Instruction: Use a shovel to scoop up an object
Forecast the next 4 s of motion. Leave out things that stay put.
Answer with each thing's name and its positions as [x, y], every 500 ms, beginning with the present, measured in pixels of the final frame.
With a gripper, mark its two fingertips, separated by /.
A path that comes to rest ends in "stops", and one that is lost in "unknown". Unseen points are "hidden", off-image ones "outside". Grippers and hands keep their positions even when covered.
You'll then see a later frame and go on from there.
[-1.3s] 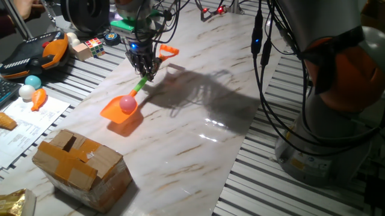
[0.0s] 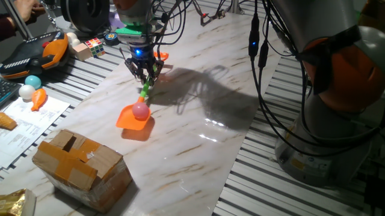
gripper: [146, 86]/[151, 86] [147, 87]/[152, 88] [147, 89]/[152, 89] [141, 86]/[158, 87] [147, 77]/[160, 77] [153, 72]/[155, 71] [155, 64]/[155, 64] [155, 60]/[155, 60] [156, 60]/[156, 60]

